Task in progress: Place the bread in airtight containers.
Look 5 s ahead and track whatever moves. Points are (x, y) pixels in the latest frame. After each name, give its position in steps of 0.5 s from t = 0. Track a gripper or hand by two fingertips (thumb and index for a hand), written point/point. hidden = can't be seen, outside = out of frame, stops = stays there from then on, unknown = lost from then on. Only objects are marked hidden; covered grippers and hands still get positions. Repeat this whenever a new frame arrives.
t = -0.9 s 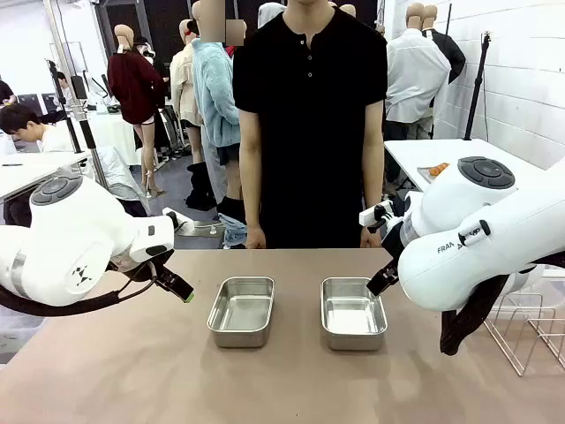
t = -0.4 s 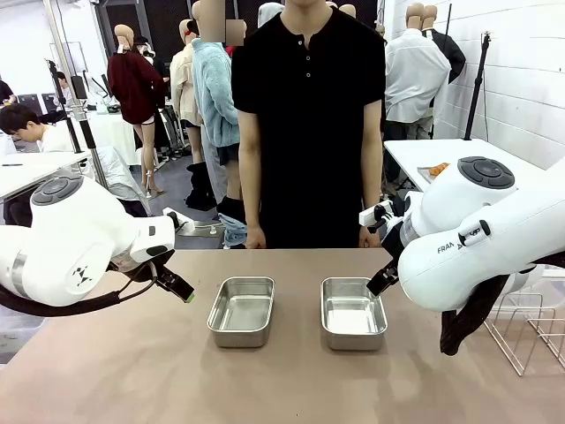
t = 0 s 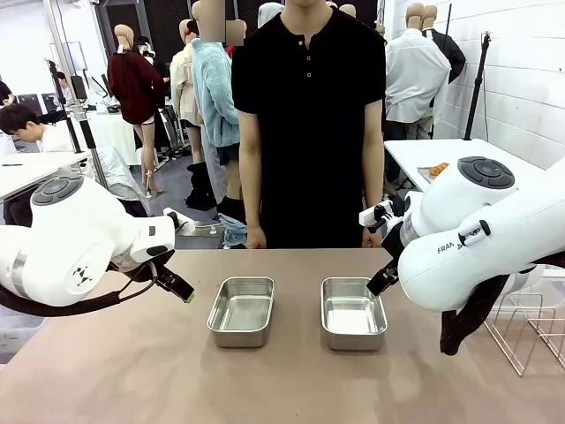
flat metal tray: (469, 182) (469, 182) (469, 182) (469, 182) (469, 182) (475, 177) (477, 169) (410, 182) (313, 195) (305, 194) (307, 196)
golden croissant: hidden hidden hidden hidden (459, 178) (464, 173) (467, 164) (410, 172) (313, 186) (303, 185) (306, 187)
golden croissant: (444, 170) (444, 170) (444, 170) (444, 170) (444, 170) hidden (463, 157) (437, 170) (359, 187) (348, 185) (352, 187)
metal tongs: hidden hidden hidden hidden hidden hidden hidden (383, 182) (267, 190) (260, 190) (262, 192)
hand on the left: (263, 250)/(257, 260) (265, 251)/(259, 261) (296, 250)/(290, 261) (386, 222)/(383, 233) (469, 188)/(469, 200) (477, 180)/(476, 193) (461, 181)/(458, 193) (364, 186)/(358, 197) (246, 187)/(236, 196) (237, 189)/(226, 198) (240, 190)/(230, 199)
hand on the right: (364, 247)/(370, 256) (368, 246)/(374, 254) (368, 233)/(375, 239) (392, 197)/(398, 202) (421, 166)/(426, 171) (437, 160)/(438, 166) (454, 148)/(452, 156) (438, 163)/(443, 169) (382, 185)/(393, 193) (368, 182)/(380, 190) (370, 187)/(385, 194)
robot's left gripper: (190, 301)/(163, 284) (190, 301)/(163, 284) (184, 275)/(156, 260) (162, 247)/(130, 234) (145, 226)/(110, 215) stops
robot's right gripper: (401, 272)/(372, 292) (401, 272)/(372, 292) (412, 248)/(381, 265) (454, 227)/(421, 241) (493, 197)/(458, 208) (497, 193)/(462, 204) stops

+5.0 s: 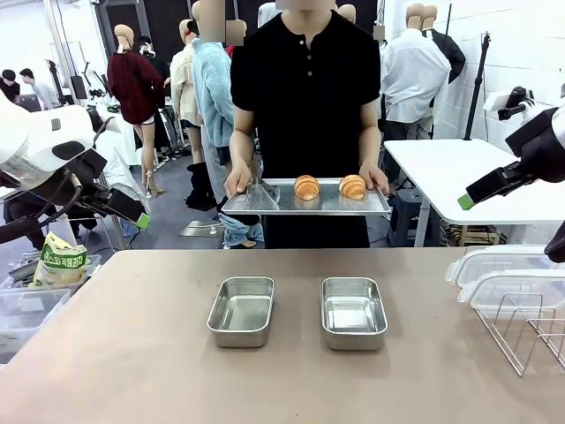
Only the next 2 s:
robot's left gripper: (144, 224)/(108, 212) (144, 224)/(108, 212) (158, 234)/(123, 228) (197, 254)/(160, 263) (195, 270)/(157, 280)
robot's right gripper: (498, 193)/(462, 204) (498, 193)/(462, 204) (470, 205)/(435, 215) (416, 255)/(377, 260) (420, 291)/(379, 295)

